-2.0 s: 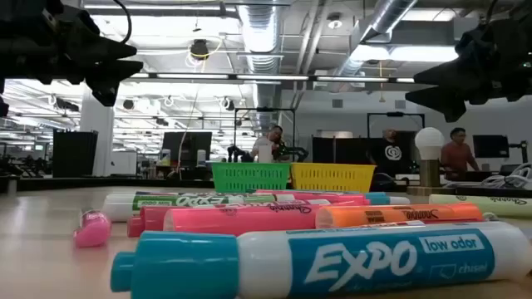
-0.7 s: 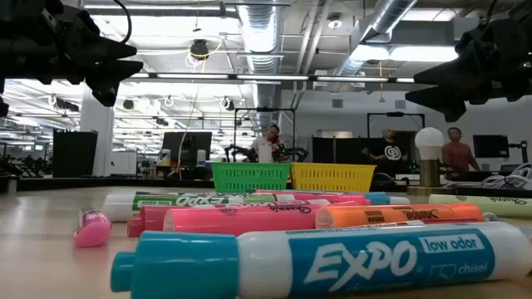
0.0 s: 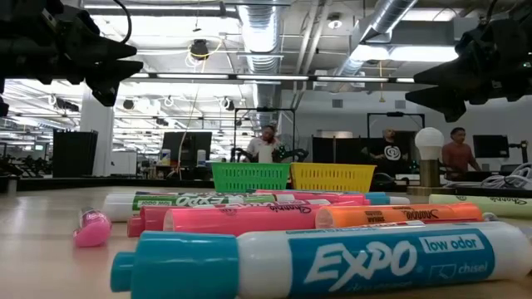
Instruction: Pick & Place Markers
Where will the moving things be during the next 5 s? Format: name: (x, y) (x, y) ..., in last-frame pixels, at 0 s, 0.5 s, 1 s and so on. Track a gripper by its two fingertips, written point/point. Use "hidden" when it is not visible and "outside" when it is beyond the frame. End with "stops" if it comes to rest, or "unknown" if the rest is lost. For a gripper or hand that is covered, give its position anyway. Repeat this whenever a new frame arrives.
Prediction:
robot's right gripper: (413, 82)/(405, 98) (413, 82)/(405, 98) (413, 82)/(405, 98) (413, 82)/(405, 98) (412, 77)/(406, 99) (414, 40)/(406, 64) (433, 32)/(421, 57) (490, 96)/(465, 112) (519, 137)/(487, 151) (505, 187)/(474, 189) (499, 214)/(467, 212)

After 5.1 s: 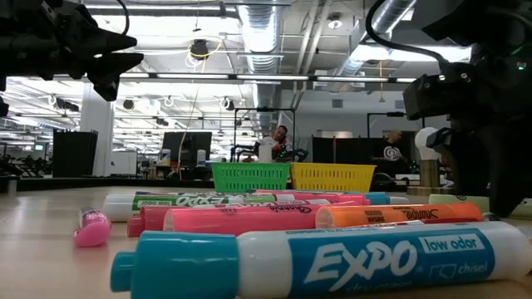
yellow highlighter: (485, 206) (483, 204) (485, 179) hidden hidden hidden (374, 59) (354, 80) (333, 102) (326, 142) hidden
robot's right gripper: (496, 218)/(466, 214) (479, 217)/(473, 216) (478, 182)/(473, 183) outside outside outside (349, 71)/(350, 75) (346, 54)/(348, 55) (323, 91)/(325, 90) (309, 147)/(309, 145) (312, 166)/(311, 164)

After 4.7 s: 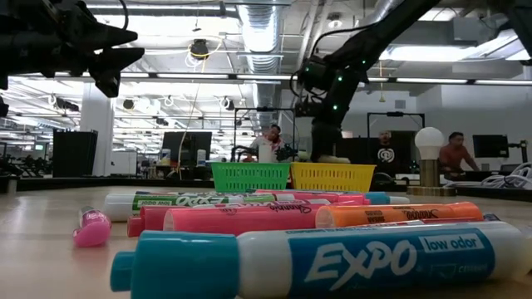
robot's right gripper: (312, 160)/(312, 159) (313, 170)/(313, 167) (312, 171)/(311, 168) (311, 171)/(311, 168) (312, 170)/(311, 168) (308, 164)/(306, 155) (292, 115)/(292, 108) (329, 47)/(323, 56) (397, 9)/(368, 35) (454, 106)/(399, 117) (442, 175)/(393, 173)

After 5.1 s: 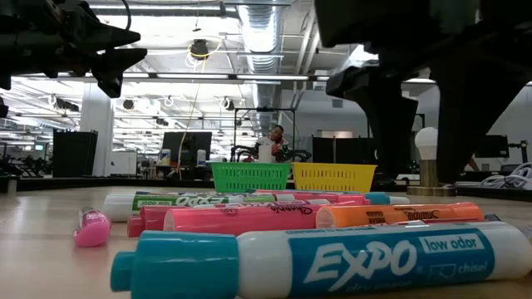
orange highlighter: (399, 218) (399, 218) (399, 218) (399, 218) (397, 217) (394, 217) (390, 216) (386, 216) (382, 215) (388, 214) (360, 139)
robot's right gripper: (447, 178)/(396, 175) (424, 172)/(381, 170) (426, 167)/(383, 168) (429, 185)/(381, 183) (419, 201)/(376, 194) (435, 204)/(393, 197) (442, 224)/(401, 213) (421, 221)/(395, 215) (415, 229)/(399, 226) (412, 225)/(400, 222) (425, 151)/(414, 153)

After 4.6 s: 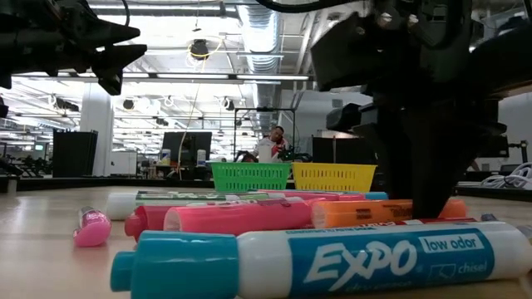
orange highlighter: (389, 213) (352, 121) (316, 28) hidden hidden (302, 87) (307, 103) (316, 125) hidden hidden hidden
robot's left gripper: (148, 48)/(139, 34) (148, 48)/(140, 34) (148, 48)/(140, 34) (148, 50)/(140, 36) (151, 59)/(143, 46) stops
robot's right gripper: (418, 219)/(405, 216) (417, 128)/(406, 131) (331, 32)/(327, 42) outside (299, 4)/(297, 16) (310, 98)/(309, 99) (310, 105)/(310, 104) (324, 143)/(323, 142) (329, 170)/(328, 169) (328, 166)/(326, 164) (294, 99)/(292, 103)

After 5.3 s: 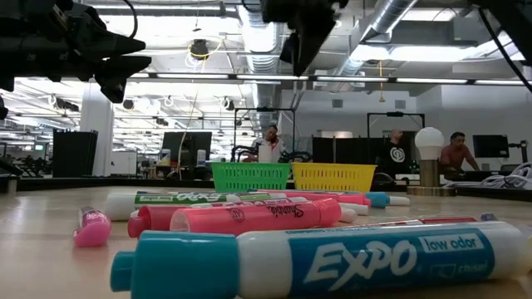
robot's right gripper: (304, 67)/(299, 75) (298, 68)/(292, 81) (343, 136)/(335, 144) (360, 159)/(347, 163) outside/(487, 145) outside outside outside outside outside outside

